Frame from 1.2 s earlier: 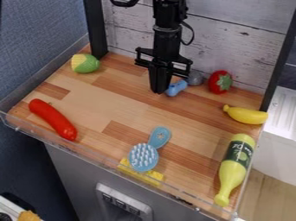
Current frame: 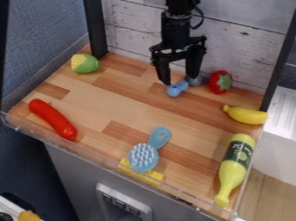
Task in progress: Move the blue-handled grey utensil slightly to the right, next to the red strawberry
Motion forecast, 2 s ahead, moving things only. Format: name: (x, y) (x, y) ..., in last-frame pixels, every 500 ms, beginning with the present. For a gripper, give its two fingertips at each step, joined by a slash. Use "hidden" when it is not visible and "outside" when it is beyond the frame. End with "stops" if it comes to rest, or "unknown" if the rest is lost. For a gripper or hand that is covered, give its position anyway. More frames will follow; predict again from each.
blue-handled grey spoon: (185, 84) (185, 83) (185, 83) (188, 85) (197, 83)
red toy strawberry: (220, 82) (220, 82) (220, 82) (229, 84) (235, 85)
black robot gripper: (167, 84)/(192, 78) (173, 90)/(202, 88) (174, 92)/(204, 91) (180, 95)/(209, 92) (190, 104)/(216, 100)

